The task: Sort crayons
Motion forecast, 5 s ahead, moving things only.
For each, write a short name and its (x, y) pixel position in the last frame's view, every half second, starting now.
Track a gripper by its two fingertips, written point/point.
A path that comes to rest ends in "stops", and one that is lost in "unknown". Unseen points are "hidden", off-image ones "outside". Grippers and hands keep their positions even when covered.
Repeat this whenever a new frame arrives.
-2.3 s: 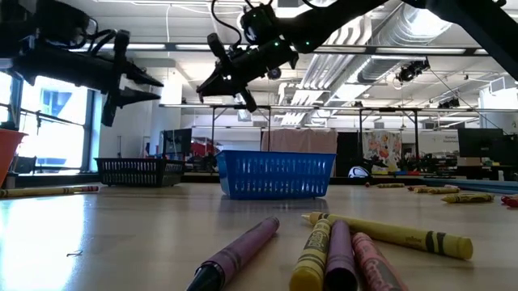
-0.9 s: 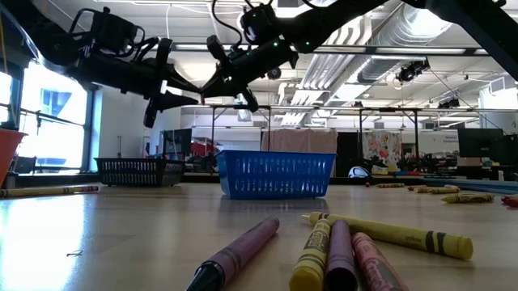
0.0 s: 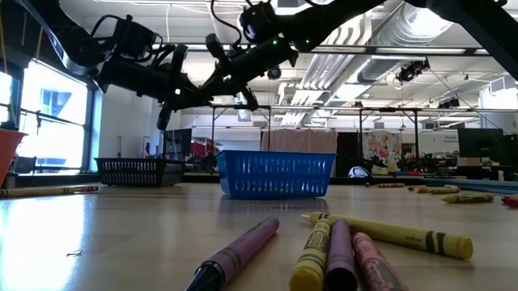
pink crayon: (367, 184) (367, 184) (367, 184) (367, 184) (367, 184) (367, 184) (366, 184) (361, 184) (312, 154) (252, 107) (229, 81)
robot's left gripper: (213, 102)/(213, 102) (178, 119)/(178, 119) (145, 144)/(150, 141) (168, 113)/(172, 107) (174, 101)/(177, 94) (175, 96)/(178, 90) (174, 90)/(177, 83) (174, 90)/(177, 83) (174, 89)/(177, 82) (179, 81)/(181, 74) (194, 57)/(194, 42)
robot's right gripper: (202, 95)/(203, 96) (217, 103)/(224, 111) (242, 129)/(251, 134) (301, 150)/(311, 150) (339, 153)/(348, 150) (361, 186)/(371, 185) (360, 189)/(370, 189) (362, 189)/(363, 189) (320, 160)/(321, 161) (242, 97)/(243, 98) (229, 82)/(230, 83)

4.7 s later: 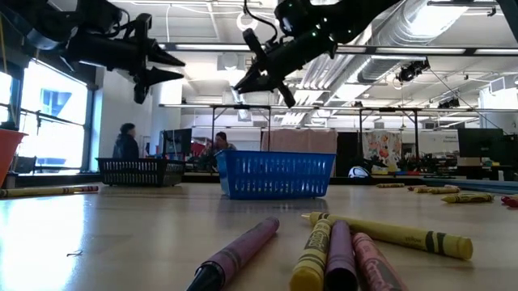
pink crayon: (233, 89) (226, 75) (219, 61) (211, 47) (210, 44) (209, 41) (198, 60) (151, 121) hidden hidden hidden
robot's left gripper: (186, 74)/(187, 64) (195, 59)/(196, 44) (202, 61)/(204, 46) (206, 51)/(207, 35) (224, 46)/(225, 29) (223, 35)/(223, 34) (210, 61)/(210, 61) (162, 116)/(164, 114) (164, 113)/(169, 109) (187, 83)/(190, 77) (189, 74)/(192, 67)
robot's right gripper: (236, 90)/(237, 91) (221, 66)/(222, 68) (216, 54)/(217, 55) (212, 46)/(213, 48) (209, 41)/(210, 42) (208, 40)/(209, 42) (211, 48)/(213, 52) (238, 64)/(242, 69) (307, 121)/(313, 122) (385, 161)/(391, 160) (414, 191)/(422, 190)

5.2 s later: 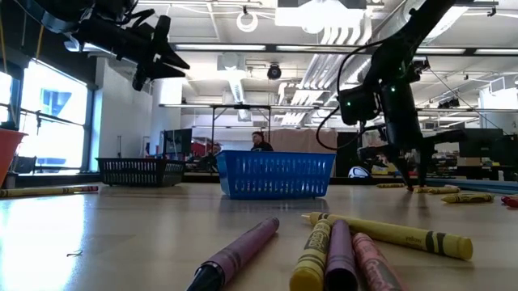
pink crayon: (418, 188) (420, 188) (421, 188) (424, 188) (424, 188) (425, 188) (428, 187) (416, 174) (347, 117) (311, 81) (276, 46)
robot's left gripper: (186, 75)/(189, 69) (180, 77)/(184, 71) (178, 77)/(182, 72) (175, 78)/(179, 73) (176, 78)/(180, 72) (176, 78)/(180, 72) (176, 78)/(180, 72) (176, 78)/(180, 72) (191, 68)/(193, 60) (222, 52)/(223, 43) (240, 26)/(240, 15)
robot's right gripper: (413, 192)/(420, 191) (406, 170)/(414, 170) (409, 189)/(416, 191) (391, 171)/(397, 173) (423, 166)/(430, 167) (423, 180)/(431, 181) (429, 190)/(437, 192) (431, 191)/(432, 191) (330, 103)/(330, 104) (291, 41)/(292, 42) (263, 36)/(264, 37)

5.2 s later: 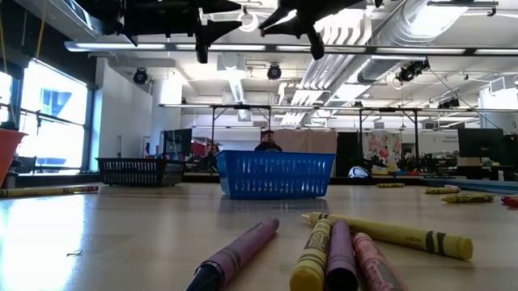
pink crayon: (262, 32) (251, 27) (249, 25) (248, 25) (242, 27) (234, 37) (193, 75) (155, 111) (132, 129) hidden hidden
robot's left gripper: (243, 23)/(243, 9) (244, 23)/(243, 6) (246, 27)/(246, 11) (246, 26)/(247, 9) (248, 29)/(249, 13) (249, 21)/(249, 20) (237, 35)/(237, 35) (157, 114)/(157, 114) (148, 130)/(148, 130) (149, 139)/(152, 139) (170, 128)/(174, 127)
robot's right gripper: (260, 29)/(261, 30) (249, 24)/(249, 24) (248, 22)/(249, 23) (247, 25)/(247, 25) (242, 28)/(242, 29) (241, 27)/(242, 30) (239, 25)/(246, 39) (251, 45)/(258, 57) (269, 81)/(279, 91) (293, 108)/(304, 114) (375, 143)/(389, 142)

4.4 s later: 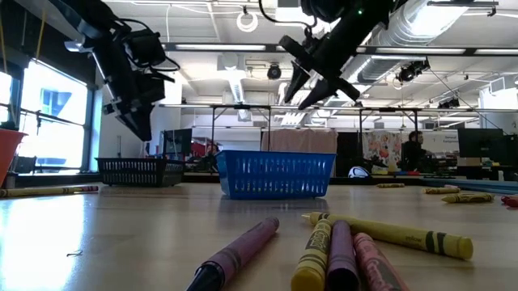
yellow crayon: (390, 185) (390, 185) (390, 185) (390, 185) (390, 185) (390, 185) (391, 186) (355, 147) (295, 82) (265, 110) hidden
robot's left gripper: (146, 140)/(149, 140) (166, 131)/(170, 130) (183, 120)/(188, 118) (193, 111)/(197, 108) (195, 108)/(199, 105) (194, 109)/(198, 106) (196, 105)/(201, 102) (196, 106)/(201, 102) (200, 104)/(204, 100) (205, 101)/(209, 97) (209, 100)/(212, 95)
robot's right gripper: (288, 103)/(299, 111) (362, 138)/(376, 138) (374, 162)/(388, 165) (389, 166)/(402, 171) (389, 169)/(401, 174) (386, 186)/(398, 190) (398, 192)/(399, 192) (342, 150)/(343, 151) (295, 83)/(295, 83) (269, 118)/(269, 118) (271, 125)/(273, 131)

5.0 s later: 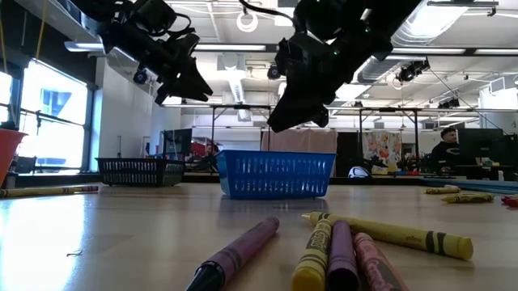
robot's left gripper: (209, 100)/(212, 95) (212, 94)/(216, 90) (215, 88)/(219, 83) (214, 88)/(219, 83) (216, 81)/(221, 75) stops
robot's right gripper: (271, 125)/(273, 131) (306, 81)/(308, 88) (417, 110)/(412, 111) (471, 168)/(461, 168) (440, 173)/(432, 173) (440, 175)/(431, 174) (443, 186)/(435, 185) (441, 187)/(433, 185) (440, 186)/(433, 185) (441, 195)/(434, 195) (440, 194)/(434, 193)

